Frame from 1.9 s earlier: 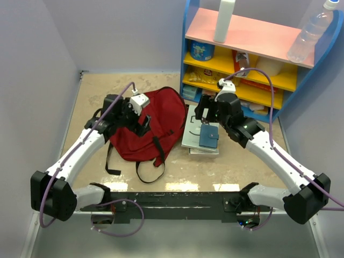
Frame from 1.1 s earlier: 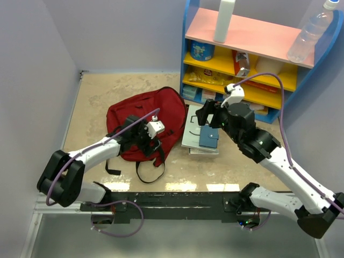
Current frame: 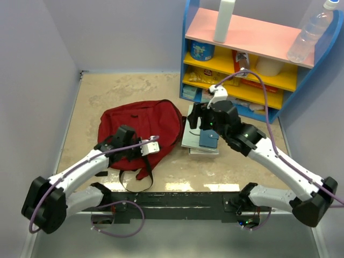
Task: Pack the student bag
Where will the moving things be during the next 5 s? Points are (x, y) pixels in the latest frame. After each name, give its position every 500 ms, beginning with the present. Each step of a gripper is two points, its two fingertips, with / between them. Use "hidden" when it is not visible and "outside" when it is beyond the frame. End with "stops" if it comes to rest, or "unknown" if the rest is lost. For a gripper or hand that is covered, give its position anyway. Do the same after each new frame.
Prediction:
robot's left gripper: (140, 152)/(140, 152) (128, 138)/(130, 143) (128, 142)/(131, 147) (125, 143)/(127, 148) (128, 136)/(132, 143) (139, 141)/(142, 148) (137, 139)/(140, 145) (135, 136)/(139, 143) (135, 136)/(139, 143) (135, 139)/(139, 145) (135, 139)/(139, 145)
robot's right gripper: (188, 117)/(204, 115) (159, 141)/(173, 134) (150, 147)/(159, 141) (153, 159)/(163, 154) (154, 164)/(162, 160) (152, 166)/(163, 160) (147, 159)/(157, 153) (149, 161)/(158, 157) (152, 163)/(157, 160) (150, 159)/(154, 158) (152, 159)/(152, 159)

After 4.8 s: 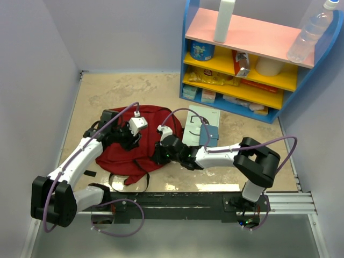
red backpack: (138, 141) (138, 141) (138, 141) (139, 144) (139, 146) stops
robot's left gripper: (135, 139)/(139, 145) (135, 139)/(138, 145) (136, 140)/(140, 147) (144, 144)/(147, 151) (146, 146)/(149, 153) (145, 154)/(146, 159) (150, 156)/(151, 162) (150, 161)/(150, 164) (150, 160)/(150, 164) (153, 160)/(153, 164) (145, 150)/(146, 154)
robot's right gripper: (151, 159)/(153, 158) (153, 156)/(153, 156) (153, 155)/(160, 152) (160, 169)/(166, 166) (157, 175)/(161, 172) (155, 176)/(161, 172) (157, 176)/(162, 173) (156, 177)/(163, 173) (157, 177)/(164, 174) (161, 177)/(168, 172) (150, 171)/(159, 164)

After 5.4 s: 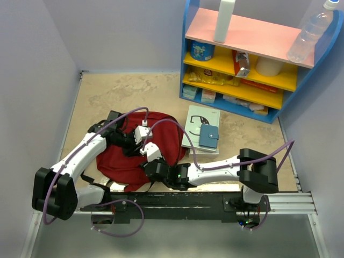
robot's left gripper: (140, 150)/(141, 155) (140, 150)/(141, 154) (140, 150)/(141, 154) (139, 150)/(140, 155) (139, 153)/(140, 160) (141, 159)/(141, 166) (142, 162)/(142, 163) (142, 162)/(142, 163) (142, 162)/(142, 162) (140, 162)/(140, 162) (137, 162)/(137, 162)
robot's right gripper: (148, 170)/(155, 164) (149, 168)/(154, 164) (152, 167)/(152, 167) (154, 162)/(154, 162) (162, 162)/(162, 162) (160, 159)/(160, 159) (159, 159)/(161, 158) (158, 160)/(164, 157) (163, 167)/(169, 163) (163, 167)/(166, 165) (162, 165)/(162, 165)

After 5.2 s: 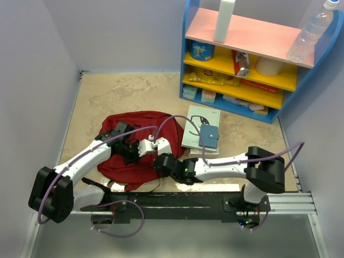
red backpack: (139, 147) (140, 146) (140, 145) (140, 145) (140, 145) (140, 144) (138, 144) (134, 144) (127, 147) stops
robot's left gripper: (138, 161)/(138, 162) (139, 160)/(139, 161) (140, 157)/(141, 163) (152, 149)/(153, 164) (158, 154)/(157, 165) (160, 158)/(160, 161) (156, 156)/(156, 156) (145, 159)/(145, 159) (138, 161)/(138, 165) (154, 132)/(158, 144) (159, 137)/(165, 148)
robot's right gripper: (161, 165)/(161, 165) (158, 161)/(158, 161) (166, 153)/(166, 153) (166, 153)/(166, 153) (166, 151)/(166, 151) (167, 148)/(167, 148) (171, 139)/(171, 139) (168, 132)/(168, 132) (167, 120)/(167, 120) (166, 127)/(166, 127) (166, 127)/(166, 127)

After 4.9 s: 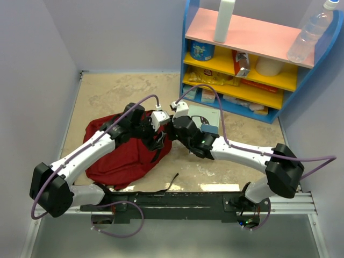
red backpack: (126, 148) (126, 148) (126, 148) (128, 149) (133, 152) (135, 150) (136, 147) (135, 147) (131, 142) (130, 136) (133, 134)
robot's left gripper: (158, 135)/(164, 146) (161, 135)/(166, 142) (157, 137)/(164, 145) (166, 151)/(166, 151) (166, 160)/(166, 160) (139, 144)/(139, 144) (141, 143)/(142, 159) (85, 140)/(99, 151) (96, 143)/(102, 146) (106, 106)/(107, 106) (111, 97)/(122, 109)
robot's right gripper: (166, 127)/(166, 127) (169, 127)/(169, 127) (167, 124)/(167, 124) (169, 122)/(169, 122) (168, 111)/(168, 111) (172, 108)/(172, 108) (175, 108)/(175, 108) (176, 109)/(176, 109) (172, 110)/(172, 110) (162, 126)/(162, 126) (162, 132)/(162, 132)

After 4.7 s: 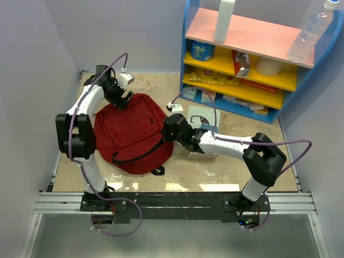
red backpack: (133, 134) (133, 134) (134, 134) (135, 133) (135, 132) (134, 132) (133, 134) (132, 135) (133, 146) (135, 154) (131, 145)
robot's left gripper: (114, 98)/(125, 107) (138, 127)/(143, 142) (145, 141)/(148, 155) (148, 139)/(153, 154) (149, 141)/(153, 152) (150, 146)/(150, 146) (148, 152)/(148, 152) (147, 153)/(147, 153) (148, 159)/(148, 159) (146, 159)/(146, 159) (136, 124)/(136, 124)
robot's right gripper: (162, 132)/(162, 132) (162, 131)/(162, 131) (162, 128)/(162, 128) (163, 126)/(163, 126) (163, 125)/(163, 125) (163, 124)/(163, 124) (159, 120)/(159, 120) (159, 120)/(159, 120) (160, 105)/(160, 105) (165, 106)/(169, 106) (153, 135)/(160, 133)

